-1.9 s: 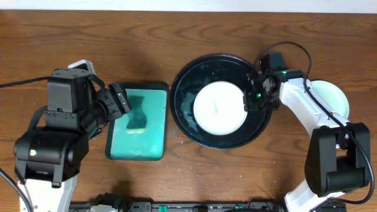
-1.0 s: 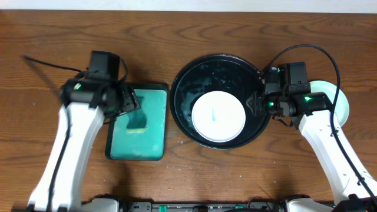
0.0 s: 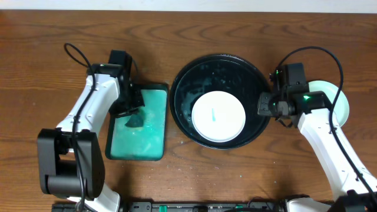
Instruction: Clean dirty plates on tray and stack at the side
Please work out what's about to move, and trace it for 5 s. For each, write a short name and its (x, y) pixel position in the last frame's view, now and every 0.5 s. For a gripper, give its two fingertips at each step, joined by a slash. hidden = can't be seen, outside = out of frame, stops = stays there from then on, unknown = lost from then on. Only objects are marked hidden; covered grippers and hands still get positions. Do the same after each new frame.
green sponge: (135, 116) (134, 125) (166, 100) (214, 115) (199, 112) (213, 116) (204, 115) (201, 115) (226, 121) (206, 124) (139, 106)
robot's left gripper: (134, 111)/(135, 111) (132, 122)/(134, 122) (169, 87)/(171, 86) (223, 113)/(224, 113) (193, 106)/(194, 106) (220, 111)/(221, 111) (225, 126)/(226, 126) (194, 107)/(195, 107) (234, 118)/(235, 118) (212, 123)/(213, 123) (138, 98)/(139, 98)
robot's right gripper: (262, 105)/(270, 106) (245, 114)/(252, 114) (241, 115)/(241, 115) (241, 116)/(241, 116) (238, 118)/(238, 118) (238, 118)/(238, 118) (238, 118)/(238, 118) (236, 118)/(236, 118) (237, 118)/(237, 118) (237, 118)/(237, 118) (237, 115)/(237, 115)

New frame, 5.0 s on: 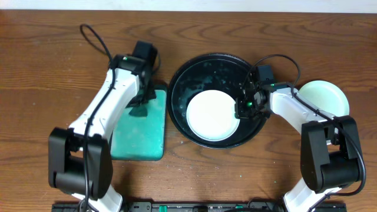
white plate: (213, 115) (182, 106) (151, 97) (135, 95) (136, 94) (138, 92) (190, 77) (245, 89) (299, 102) (321, 106) (323, 106)
green sponge: (139, 106) (138, 111) (137, 117) stops
robot's left gripper: (138, 98)/(139, 98) (119, 103)/(136, 96) (95, 102)/(121, 92) stops
robot's right gripper: (237, 115)/(237, 115) (236, 106)/(236, 106) (175, 74)/(175, 74) (159, 79)/(159, 79) (160, 77)/(160, 77) (163, 76)/(163, 76) (220, 67)/(220, 67) (337, 98)/(337, 98) (329, 94)/(336, 103) (289, 99)/(289, 99) (302, 104)/(302, 104)

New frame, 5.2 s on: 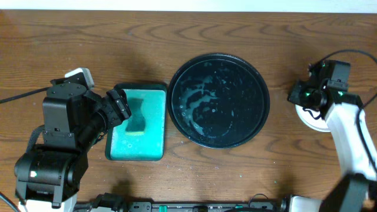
robot's left gripper: (94, 102)/(121, 92) (94, 103)/(121, 93) (94, 103)/(121, 93) (94, 103)/(121, 93) (94, 103)/(121, 93) (73, 106)/(99, 95) (76, 125)/(101, 122) (95, 121)/(117, 118) (101, 124)/(123, 121) stops
robot's right gripper: (290, 91)/(293, 92) (265, 107)/(297, 99) (264, 129)/(297, 120) (257, 126)/(288, 117) stops

